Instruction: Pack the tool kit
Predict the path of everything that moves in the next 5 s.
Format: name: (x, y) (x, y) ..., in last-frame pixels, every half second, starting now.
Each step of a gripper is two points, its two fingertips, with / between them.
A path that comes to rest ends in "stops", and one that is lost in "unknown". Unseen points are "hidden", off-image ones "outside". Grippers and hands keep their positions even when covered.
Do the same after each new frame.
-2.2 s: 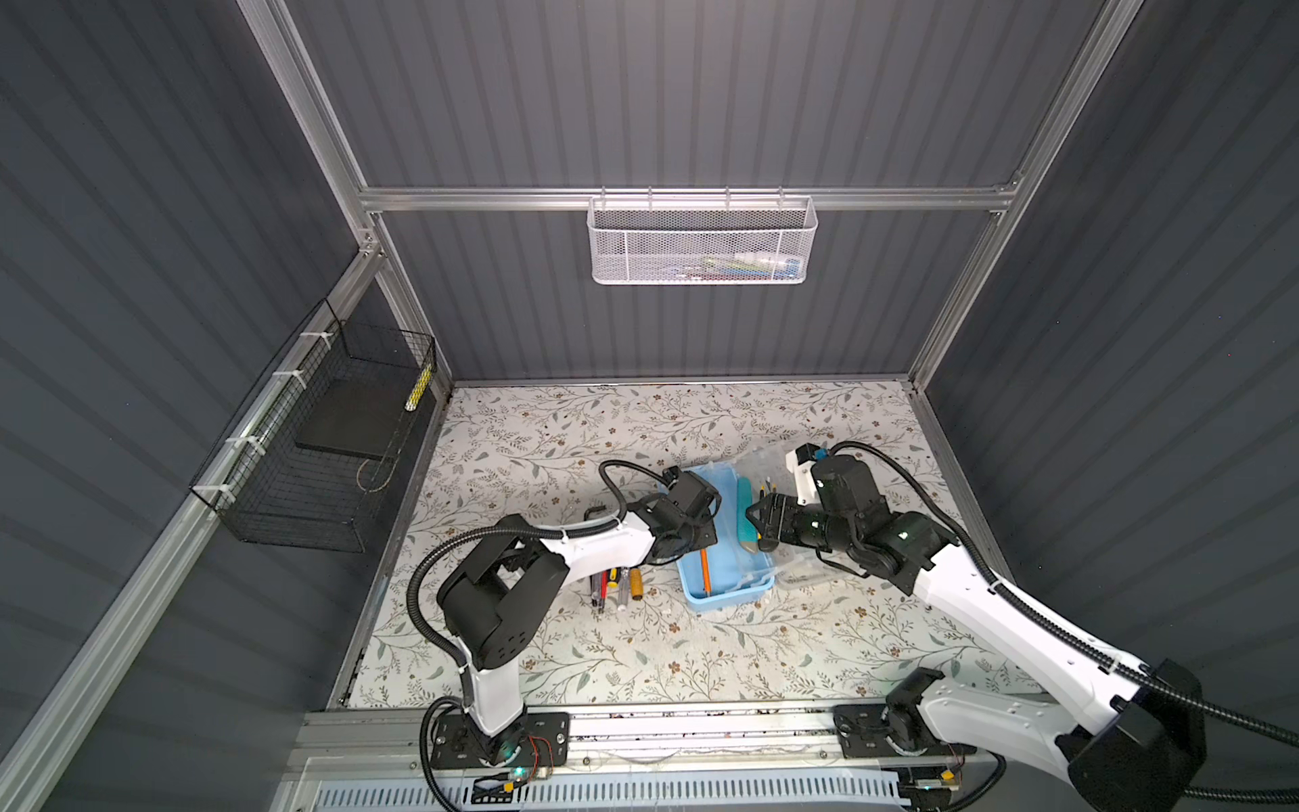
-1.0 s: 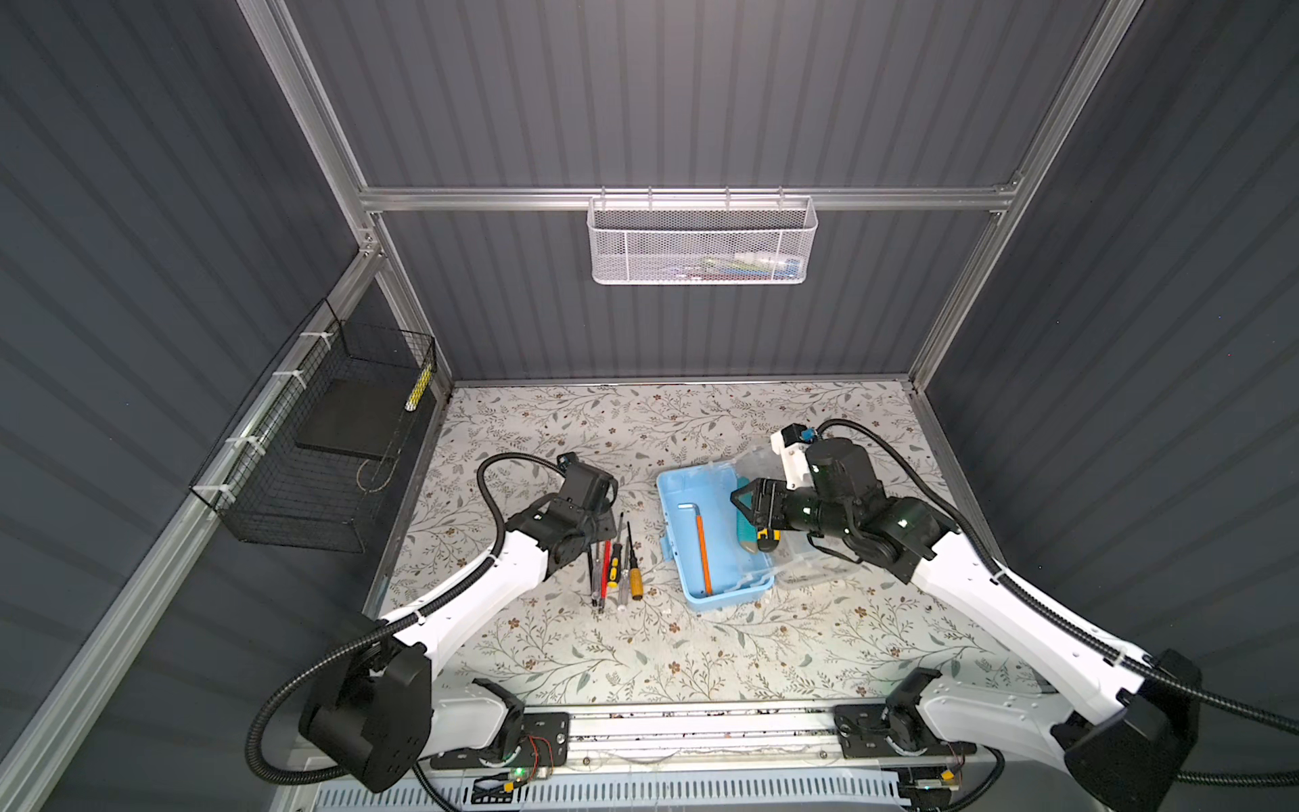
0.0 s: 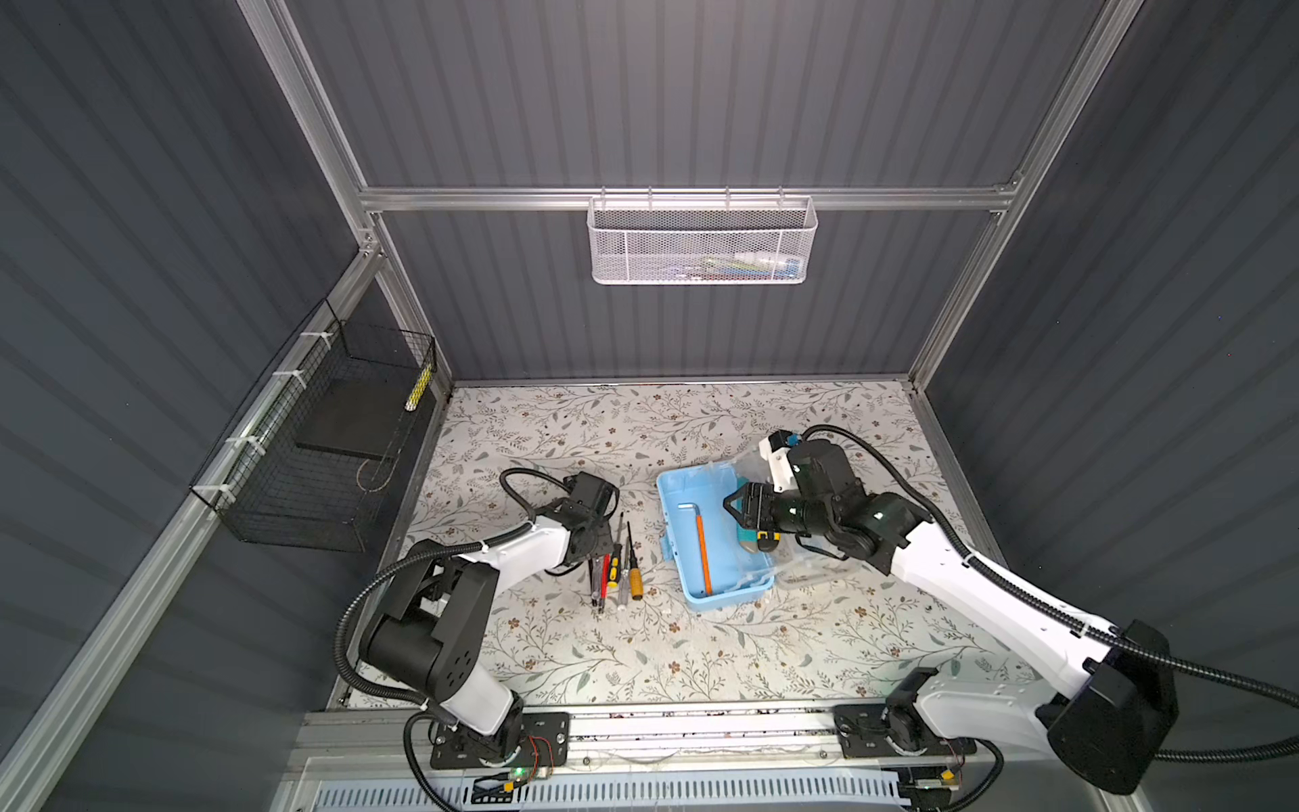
black hex key: (593, 568) (593, 568) (581, 560) (586, 541) (666, 534) (692, 542) stops
robot's left gripper: (584, 543)/(592, 541) (586, 543)/(590, 542) (581, 542)/(584, 541) (574, 513)/(577, 512) (671, 500)/(673, 499) (688, 504)/(690, 503) (683, 518)/(686, 517) (686, 527)/(689, 526) (689, 519)/(697, 518) (657, 479)/(691, 477) (598, 516)/(636, 516)
robot's right gripper: (724, 500)/(746, 502) (722, 500)/(745, 502) (721, 502)/(744, 504) (725, 499)/(748, 501) (745, 488)/(768, 492) (758, 494)/(781, 498) (764, 498)/(787, 503) (762, 498)/(786, 503) (760, 495)/(785, 500) (753, 478)/(777, 481) (708, 513)/(734, 510)

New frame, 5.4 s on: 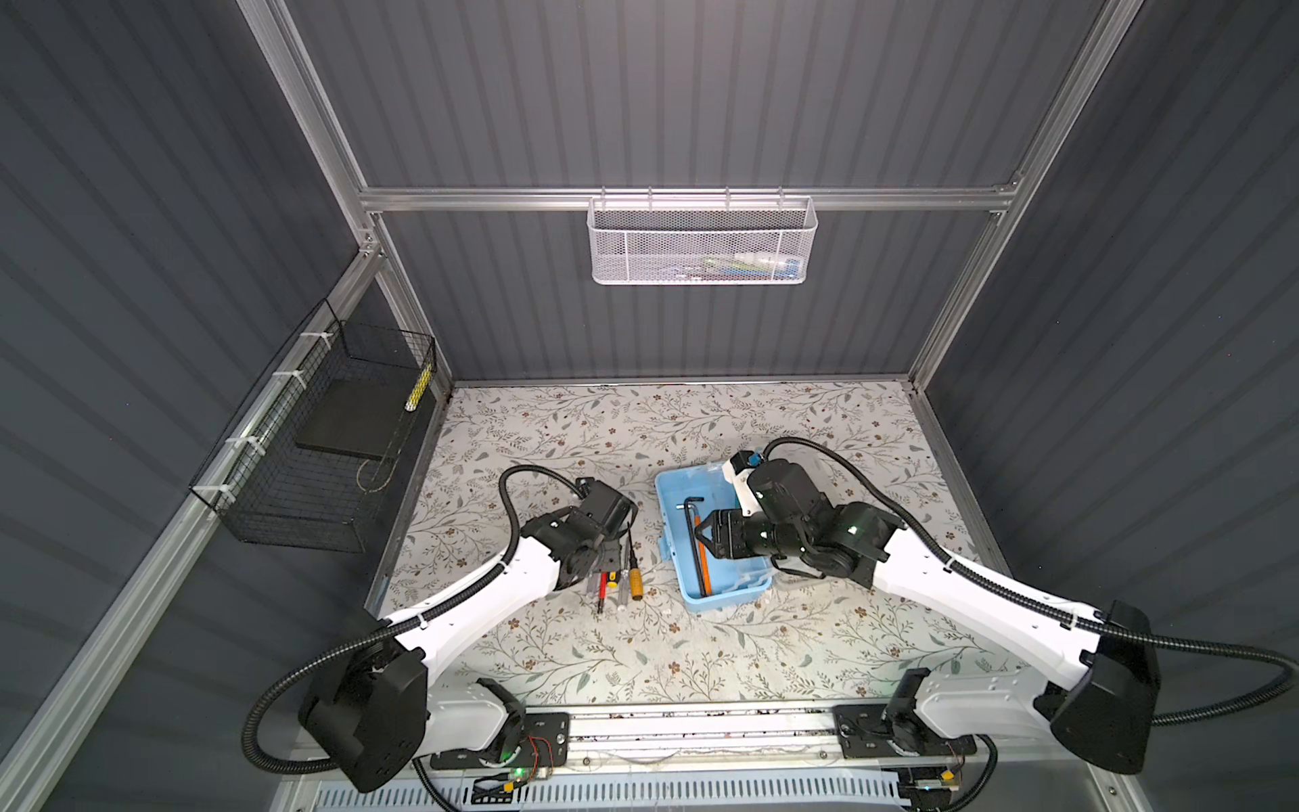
small thin screwdriver: hidden hidden hidden hidden hidden (759, 487) (775, 491) (788, 495) stops
robot's left gripper: (581, 550)/(606, 549) (585, 567)/(600, 566) (590, 571)/(600, 570) (588, 568)/(594, 567) (600, 498)/(607, 496) (719, 475)/(725, 474) (778, 504)/(784, 502) (789, 509)/(794, 506) (784, 506)/(804, 497) (736, 477)/(773, 475) (612, 528)/(638, 526)
robot's right gripper: (694, 530)/(720, 527) (691, 536)/(717, 534) (688, 538)/(714, 535) (690, 539)/(716, 537) (722, 500)/(746, 502) (815, 488)/(842, 496) (825, 506)/(852, 514) (827, 514)/(854, 521) (826, 515)/(854, 524) (815, 513)/(842, 521) (770, 519)/(798, 518)

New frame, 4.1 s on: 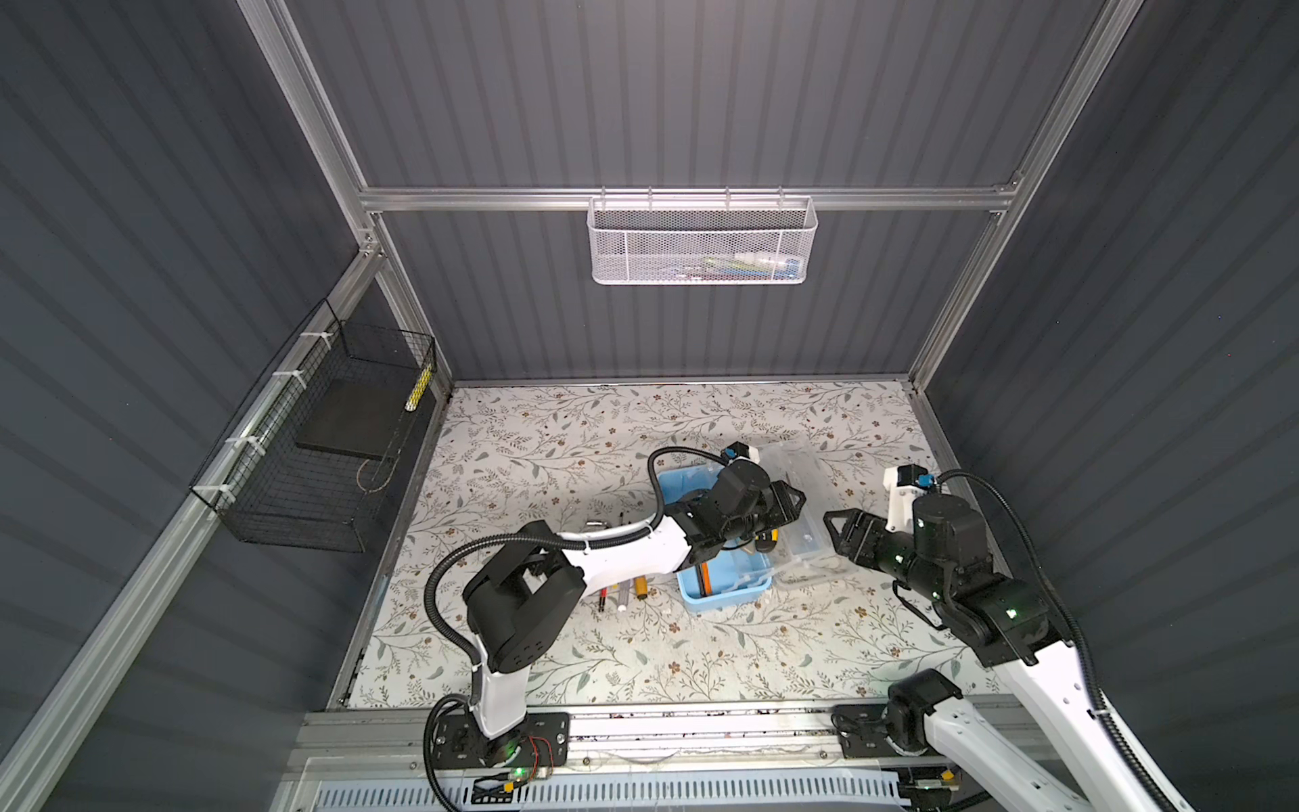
red hex key: (605, 568) (605, 568) (605, 568) (605, 568) (605, 568) (606, 568) (607, 566) (612, 551) (645, 536) (693, 539) (699, 545)
robot's left gripper: (781, 505)/(803, 495) (715, 478)/(754, 478) (605, 534)/(627, 532) (586, 538)/(601, 535) (598, 540)/(610, 539) (599, 544)/(609, 543) (601, 544)/(606, 544) (590, 546)/(593, 545) (652, 509)/(655, 508) (689, 512)/(692, 511) (700, 514)/(703, 513)
robot's right gripper: (826, 515)/(854, 524) (809, 513)/(836, 519) (765, 518)/(793, 518) (745, 518)/(773, 518) (741, 515)/(768, 517) (737, 517)/(764, 519) (738, 520)/(766, 522) (738, 521)/(764, 524) (754, 503)/(779, 508) (759, 504)/(784, 509) (764, 510)/(790, 515)

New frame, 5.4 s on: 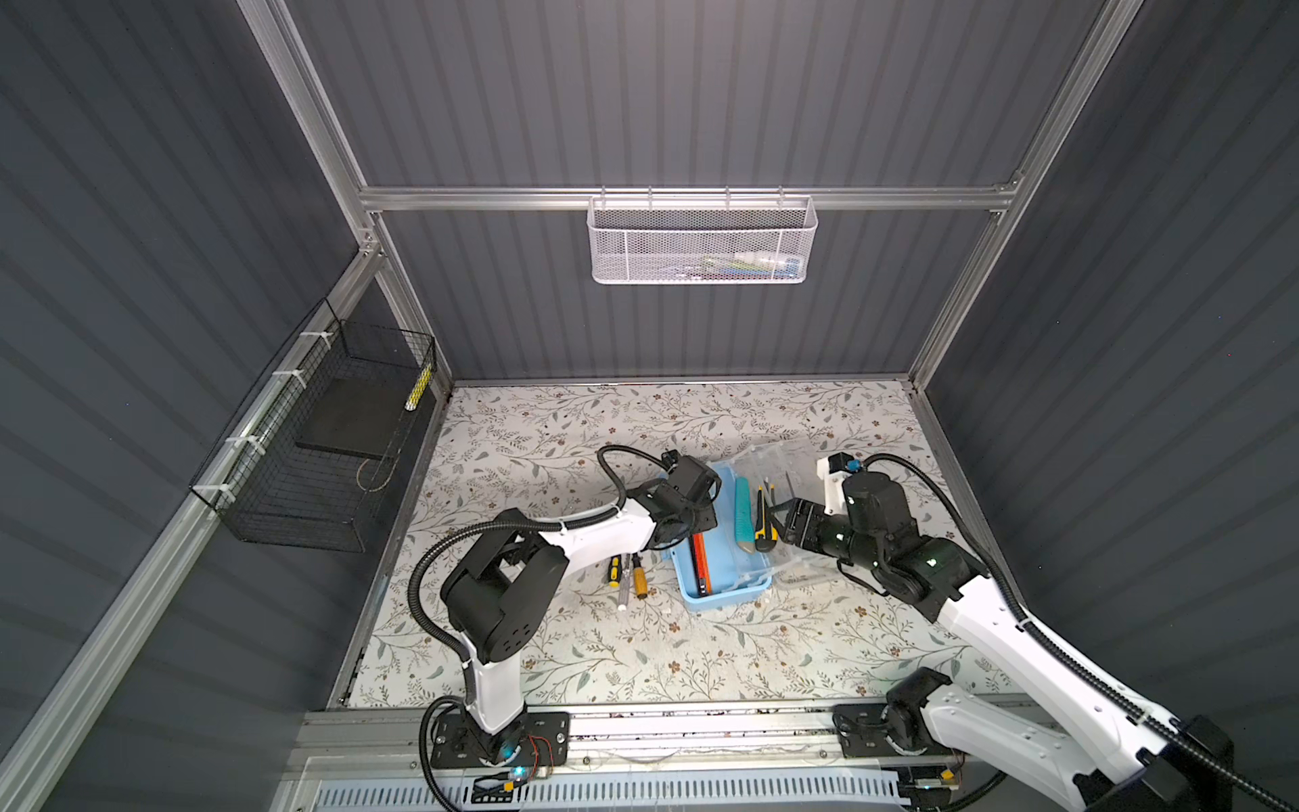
yellow and black screwdriver: (613, 564) (613, 564) (613, 564) (613, 564) (613, 564) (613, 564) (613, 564) (622, 550) (671, 502) (745, 482) (776, 491)
robot's left gripper: (695, 517)/(707, 514) (691, 502)/(708, 499) (639, 517)/(660, 515) (603, 544)/(625, 542) (605, 547)/(623, 546) (609, 557)/(624, 556) (612, 554)/(620, 554) (605, 547)/(613, 547) (687, 491)/(694, 489) (747, 475)/(754, 472) (780, 489)/(787, 487)
robot's right gripper: (768, 510)/(795, 517) (771, 513)/(797, 518) (757, 524)/(784, 524) (742, 534)/(773, 533) (736, 534)/(767, 533) (738, 534)/(767, 534) (735, 533)/(764, 533) (737, 528)/(766, 530) (780, 500)/(805, 507) (808, 506)/(835, 513) (816, 508)/(845, 515)

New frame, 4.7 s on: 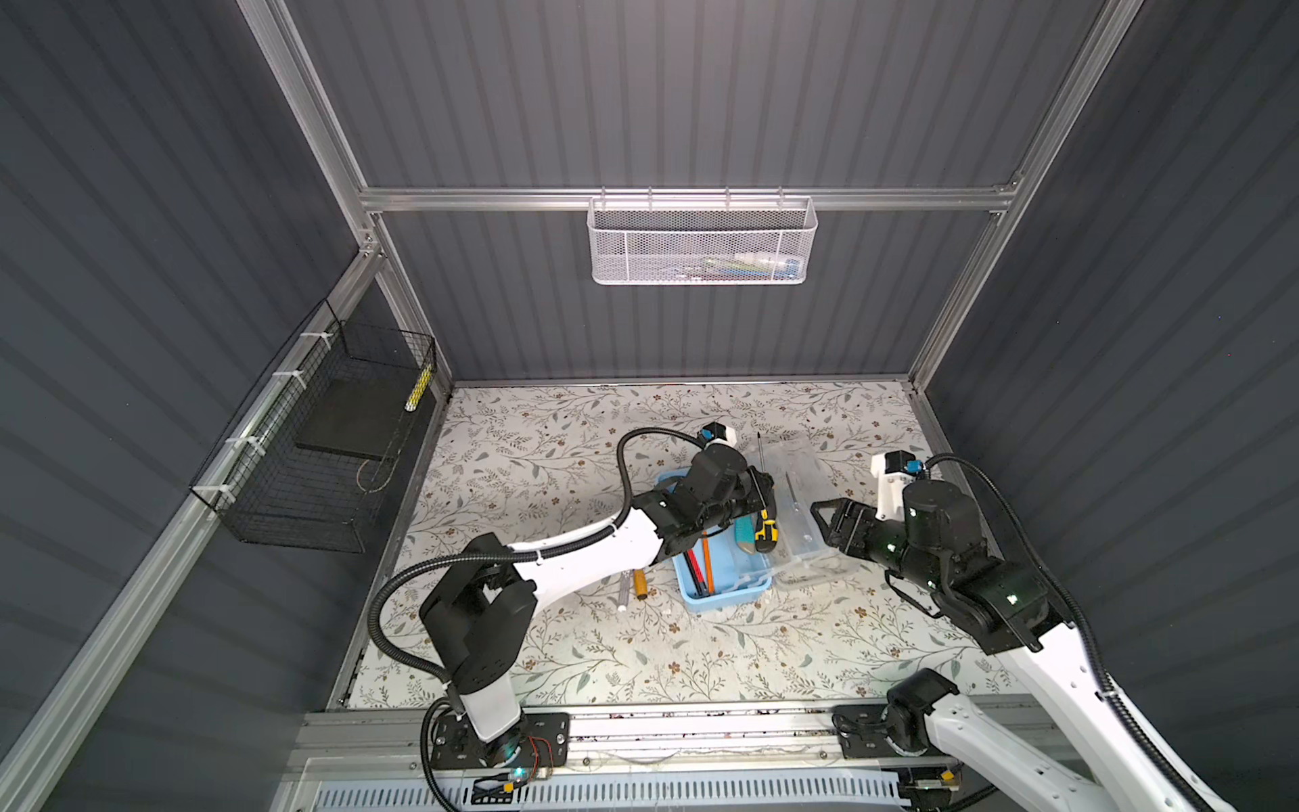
yellow and black screwdriver: (765, 487) (783, 493) (786, 501) stops
robot's left gripper: (765, 483)/(772, 481) (784, 491)/(791, 489) (783, 498)/(790, 495) (784, 496)/(797, 491) (773, 488)/(798, 482) (679, 498)/(711, 498) (583, 568)/(612, 562) (571, 587)/(595, 575) (582, 580)/(604, 569) stops
robot's right gripper: (813, 506)/(841, 513) (818, 513)/(846, 519) (819, 521)/(848, 527) (820, 523)/(850, 530) (815, 524)/(843, 530) (748, 524)/(773, 520) (657, 553)/(679, 544) (627, 578)/(645, 571) stops

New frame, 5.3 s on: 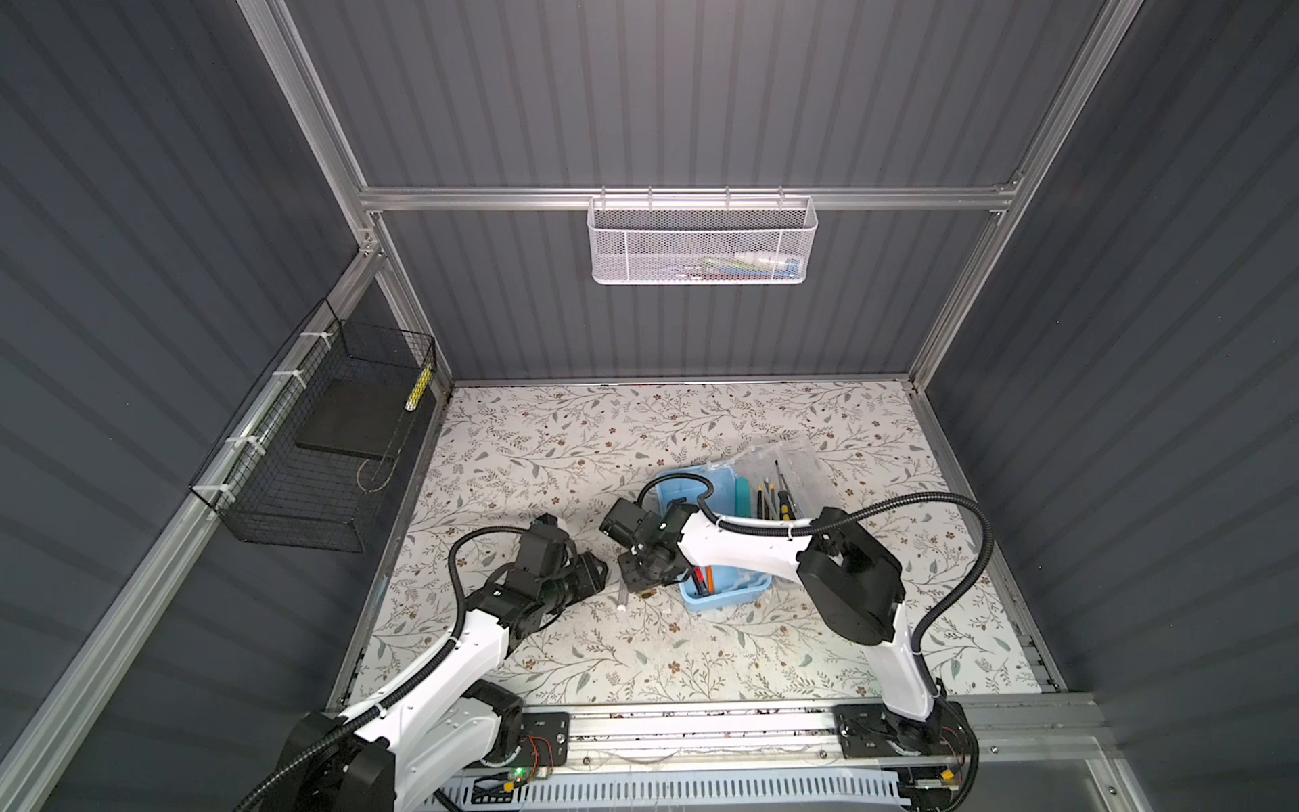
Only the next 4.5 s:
orange-handled screwdriver: (637, 564) (637, 562) (630, 528) (765, 453) (800, 487) hidden hidden hidden (824, 495) (824, 495)
robot's left gripper: (584, 578)/(605, 568) (584, 578)/(605, 568) (584, 567)/(605, 557) (584, 560)/(606, 551) (584, 559)/(606, 551) (584, 559)/(607, 551) (584, 560)/(607, 552) (580, 560)/(604, 552) (566, 559)/(589, 548) (558, 565)/(575, 549)
robot's right gripper: (631, 576)/(644, 571) (635, 574)/(643, 571) (630, 551)/(639, 547) (760, 484)/(771, 482) (817, 510)/(827, 508) (822, 511)/(832, 509) (816, 511)/(835, 506) (731, 501)/(753, 494) (634, 552)/(653, 544) (611, 576)/(625, 569)

